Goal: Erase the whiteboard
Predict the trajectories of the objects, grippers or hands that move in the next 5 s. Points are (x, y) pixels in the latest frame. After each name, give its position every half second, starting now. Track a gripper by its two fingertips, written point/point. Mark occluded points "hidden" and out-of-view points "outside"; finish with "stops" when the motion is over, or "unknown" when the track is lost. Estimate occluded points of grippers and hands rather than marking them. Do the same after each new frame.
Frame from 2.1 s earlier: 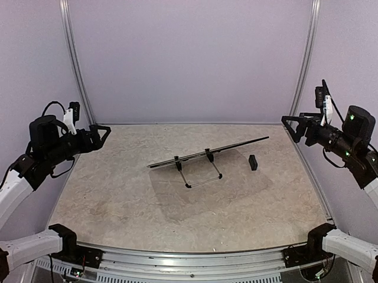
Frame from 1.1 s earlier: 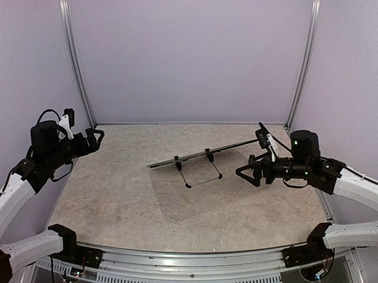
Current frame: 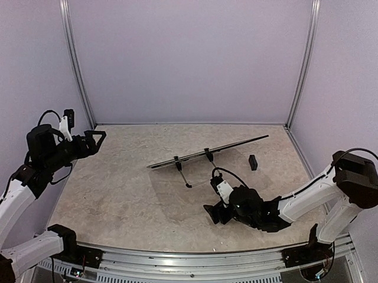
whiteboard on stand: (208, 153) (208, 153) (208, 153) (210, 150) (211, 147) (211, 146) (211, 146) (211, 146) (211, 146) (212, 146) (215, 145)
robot's left gripper: (88, 138)/(104, 133) (85, 137)/(101, 132) (83, 137)/(99, 131) (82, 137)/(98, 131) (81, 137)/(98, 131) (85, 137)/(101, 132) (110, 146)/(124, 148) (142, 163)/(158, 176) (157, 164)/(164, 173) (166, 168)/(169, 172) (176, 173)/(177, 176)
robot's right gripper: (204, 207)/(221, 194) (181, 199)/(196, 186) (184, 191)/(199, 181) (191, 185)/(208, 179) (207, 181)/(225, 177) (221, 183)/(239, 180) (218, 175)/(237, 172) (229, 173)/(249, 170) (233, 173)/(256, 169) (236, 174)/(259, 170) (247, 163)/(271, 163)

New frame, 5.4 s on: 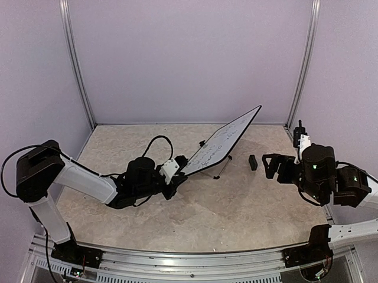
robot's left gripper: (184, 174)/(187, 177) (195, 178)/(199, 181) (207, 177)/(213, 182) (174, 147)/(188, 155) (174, 125)/(184, 132) (176, 153)/(183, 156) (186, 161)/(191, 163) (185, 169)/(187, 170) (179, 172)/(182, 172) (184, 143)/(188, 143) (187, 161)/(190, 160)
robot's right gripper: (263, 157)/(287, 160) (267, 155)/(290, 159) (270, 154)/(294, 158) (271, 155)/(295, 158) (265, 157)/(289, 160) (262, 159)/(285, 161) stops

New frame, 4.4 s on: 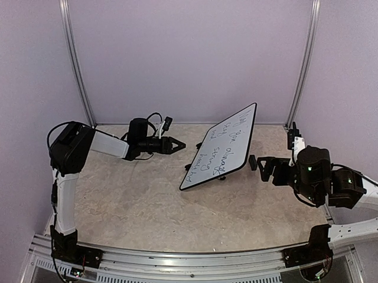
whiteboard on stand: (222, 147) (222, 147) (223, 148) (228, 150) (234, 152) (234, 152) (234, 152) (234, 152) (234, 152) (234, 152) (228, 150)
robot's left gripper: (181, 146)/(185, 146) (186, 159)/(189, 159) (190, 164)/(190, 164) (203, 179)/(203, 179) (208, 189)/(209, 189) (193, 138)/(199, 140) (187, 144)/(194, 152) (186, 154)/(190, 162) (196, 159)/(199, 165) (196, 160)/(197, 162) (190, 168)/(191, 169)
robot's right gripper: (258, 160)/(282, 161) (261, 160)/(284, 162) (265, 157)/(288, 159) (265, 157)/(288, 159) (264, 157)/(287, 159) (264, 154)/(288, 155) (268, 151)/(291, 153) stops

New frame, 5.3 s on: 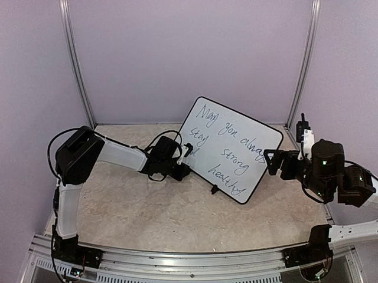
whiteboard on stand: (225, 148) (216, 144) (202, 141) (189, 139) (177, 136) stops
robot's left gripper: (186, 172)/(188, 173) (182, 175)/(185, 175) (171, 179)/(173, 179) (166, 181)/(169, 180) (168, 180)/(170, 179) (162, 183)/(176, 177) (160, 192)/(184, 184) (159, 179)/(186, 173) (152, 164)/(179, 161) (153, 164)/(179, 162) (154, 165)/(180, 164)
robot's right gripper: (265, 151)/(288, 153) (273, 146)/(297, 150) (274, 148)/(298, 152) (272, 149)/(295, 152) (265, 150)/(289, 153) (264, 153)/(288, 156) (258, 154)/(283, 157) (257, 159)/(277, 163) (244, 154)/(259, 156) (245, 157)/(261, 158) (248, 163)/(259, 163)

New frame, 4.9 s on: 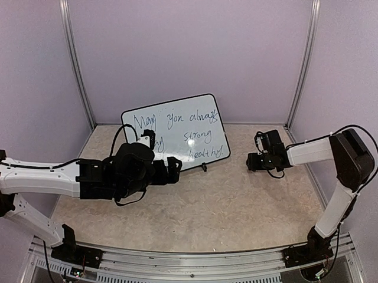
blue and black eraser: (253, 163) (253, 162) (244, 168) (234, 177) (231, 169) (231, 169) (230, 168) (227, 170) (222, 172) (215, 183) (208, 192)
robot's left gripper: (154, 164)/(180, 163) (154, 167)/(180, 165) (164, 165)/(188, 163) (208, 163)/(230, 166) (214, 167)/(234, 169) (217, 166)/(230, 166) (220, 166)/(230, 167) (223, 166)/(229, 166) (217, 168)/(222, 170) (208, 177)/(211, 183) (201, 184)/(202, 193)
robot's right gripper: (247, 163)/(259, 163) (252, 164)/(255, 164) (249, 162)/(252, 161) (235, 185)/(239, 181) (235, 178)/(239, 174) (233, 177)/(238, 173) (232, 179)/(237, 174) (231, 180)/(238, 172) (233, 186)/(254, 161) (222, 210)/(231, 179) (216, 210)/(221, 186)

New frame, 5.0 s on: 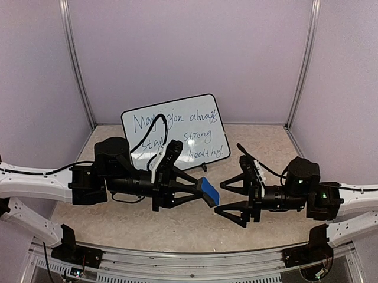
blue and black eraser: (208, 192) (208, 193) (209, 195) (208, 196) (208, 197) (207, 198) (217, 183) (227, 172) (234, 170) stops
robot's left gripper: (201, 185)/(202, 193) (202, 186)/(203, 194) (203, 188)/(203, 196) (203, 190)/(203, 198) (202, 190)/(203, 198) (202, 190)/(202, 199) (182, 166)/(194, 186) (164, 168)/(187, 166) (163, 184)/(184, 179) (164, 184)/(179, 179) (164, 181)/(174, 178)
robot's right gripper: (216, 210)/(220, 186) (211, 209)/(213, 186) (209, 208)/(210, 189) (211, 204)/(212, 188) (208, 205)/(209, 192) (208, 203)/(208, 195) (217, 187)/(219, 180) (227, 173)/(231, 169) (233, 172)/(238, 168) stops

